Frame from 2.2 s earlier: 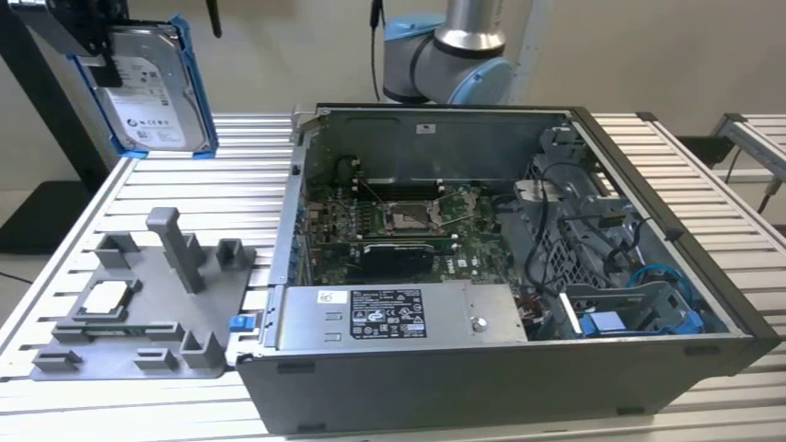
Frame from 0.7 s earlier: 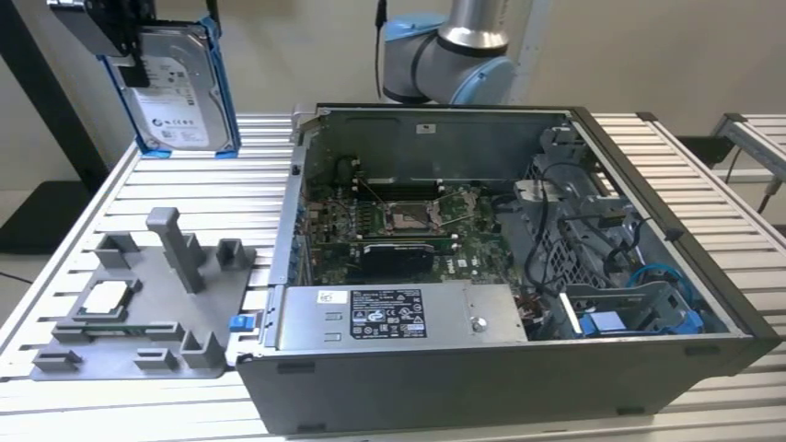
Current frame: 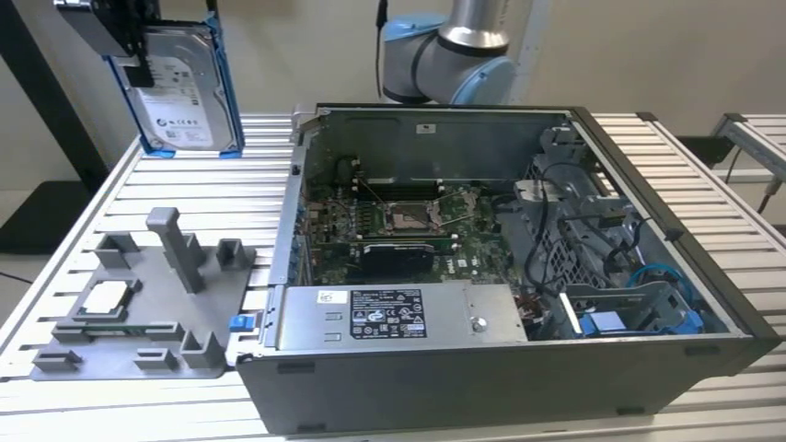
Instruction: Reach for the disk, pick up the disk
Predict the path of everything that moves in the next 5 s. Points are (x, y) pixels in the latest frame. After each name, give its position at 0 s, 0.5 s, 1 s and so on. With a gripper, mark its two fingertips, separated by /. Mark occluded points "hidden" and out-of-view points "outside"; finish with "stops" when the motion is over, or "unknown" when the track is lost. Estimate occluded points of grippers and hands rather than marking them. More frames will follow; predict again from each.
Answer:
hard disk in blue caddy: (177, 88) (191, 88) (207, 88) (224, 87) (242, 87) (260, 87) (277, 86) (296, 86) (312, 86) (326, 85) (339, 85)
gripper: (151, 81)/(151, 81) (167, 81)/(167, 81) (186, 81)/(186, 81) (201, 81)/(201, 81) (223, 81)/(223, 81) (238, 81)/(238, 81) (259, 81)/(259, 81) (275, 81)/(275, 81) (291, 81)/(291, 81) (305, 81)/(305, 81) (319, 81)/(319, 81)

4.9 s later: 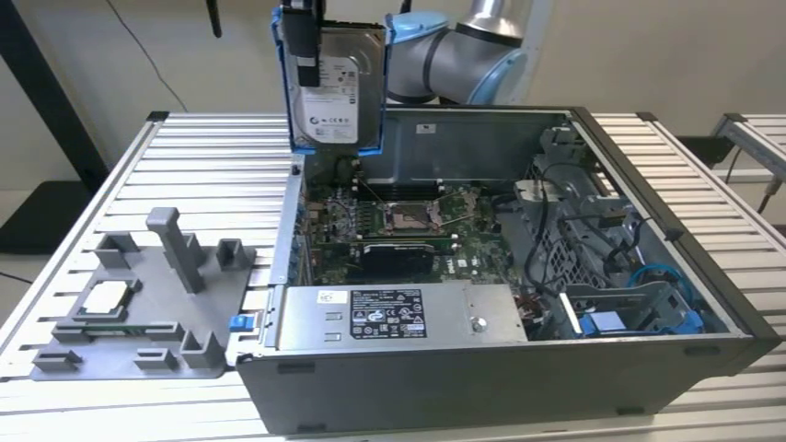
hard disk in blue caddy: (336, 85) (348, 85) (360, 85) (371, 85) (379, 83) (385, 77) (389, 68) (408, 66) (426, 63) (439, 55) (457, 54)
gripper: (316, 81)/(316, 81) (329, 81)/(329, 81) (340, 81)/(340, 81) (350, 81)/(350, 81) (359, 80)/(359, 80) (363, 68)/(363, 68) (370, 63)/(370, 63) (387, 63)/(387, 63) (404, 59)/(404, 59) (416, 52)/(416, 52) (434, 50)/(434, 50)

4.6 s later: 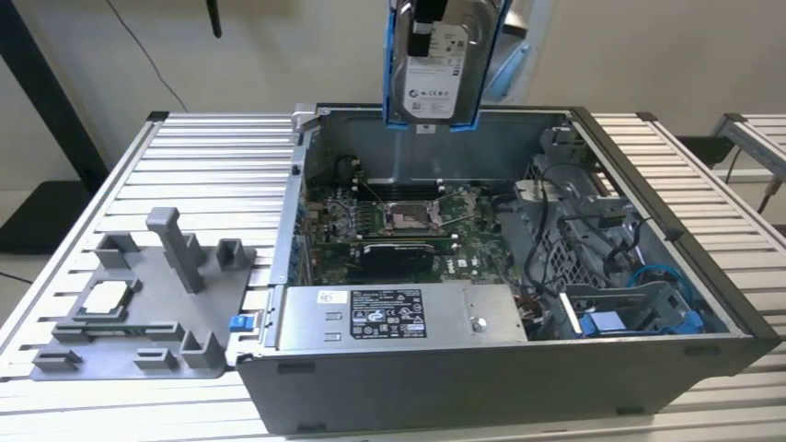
hard disk in blue caddy: (442, 54) (461, 54) (481, 54) (502, 53) (522, 53) (543, 53) (561, 53) (575, 53) (583, 53) stops
gripper: (418, 51)/(418, 51) (438, 50)/(438, 50) (459, 50)/(459, 50) (480, 50)/(480, 50) (501, 50)/(501, 50) (521, 51)/(521, 51) (542, 51)/(542, 51) (560, 51)/(560, 51) stops

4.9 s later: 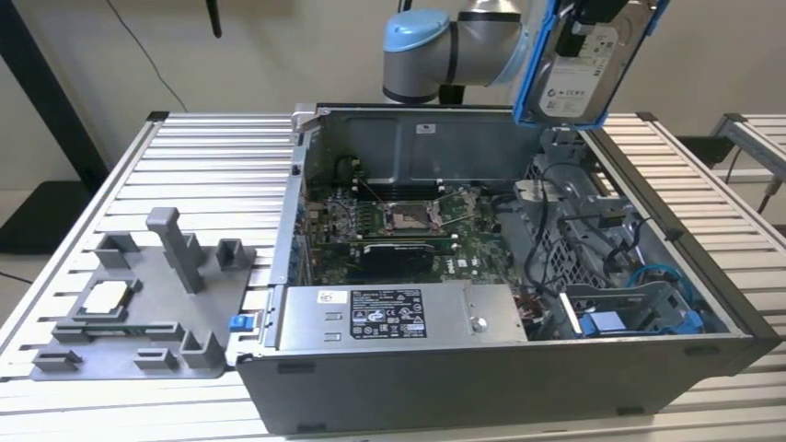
hard disk in blue caddy: (585, 53) (587, 55) (590, 59) (595, 64) (604, 71) (616, 80) (627, 89) (638, 97) (650, 106) (661, 117) (672, 127)
gripper: (565, 51)/(565, 51) (566, 52)/(566, 52) (570, 56)/(570, 56) (574, 61)/(574, 61) (579, 66)/(579, 66) (593, 78)/(593, 78) (602, 87)/(602, 87) (612, 96)/(612, 96) (623, 106)/(623, 106) (634, 116)/(634, 116) (645, 127)/(645, 127)

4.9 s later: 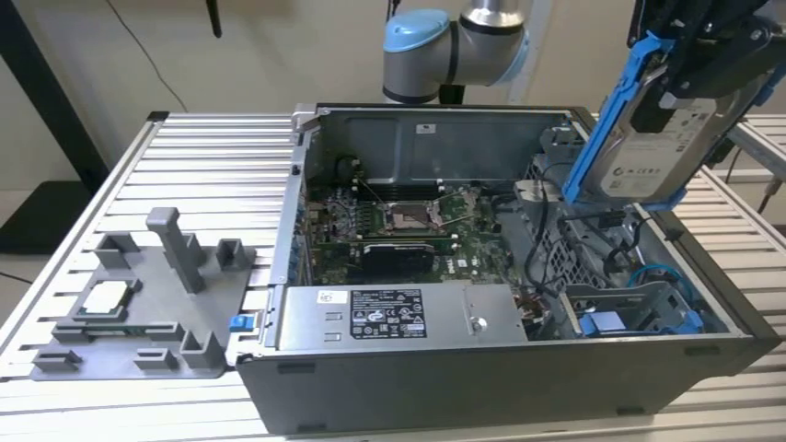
hard disk in blue caddy: (671, 125) (677, 133) (683, 141) (690, 150) (696, 158) (699, 164) (700, 170) (701, 176) (702, 182) (700, 187) (693, 202)
gripper: (642, 125)/(642, 125) (653, 135)/(653, 135) (662, 143)/(662, 143) (667, 148)/(667, 148) (678, 159)/(678, 159) (686, 166)/(686, 166) (686, 167)/(686, 167) (691, 172)/(691, 172) (686, 181)/(686, 181) (679, 191)/(679, 191) (676, 203)/(676, 203)

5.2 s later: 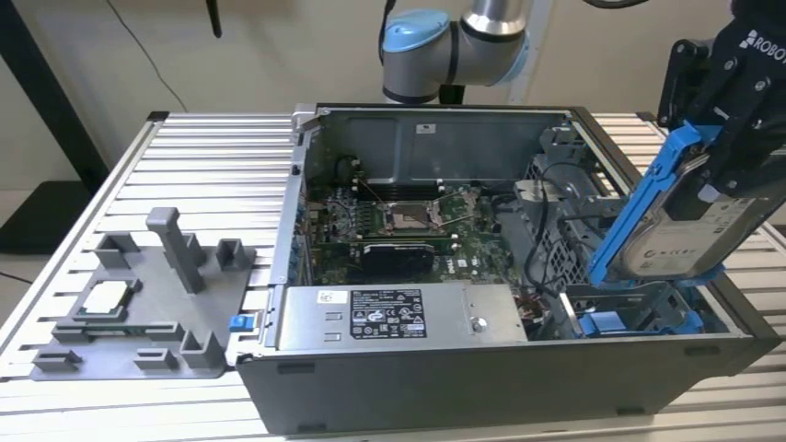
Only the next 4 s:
hard disk in blue caddy: (690, 209) (682, 219) (676, 227) (674, 230) (672, 233) (670, 236) (669, 239) stops
gripper: (674, 209)/(674, 209) (665, 221)/(665, 221) (663, 227)/(663, 227) (662, 228)/(662, 228) (661, 230)/(661, 230) (657, 235)/(657, 235) (653, 240)/(653, 240) stops

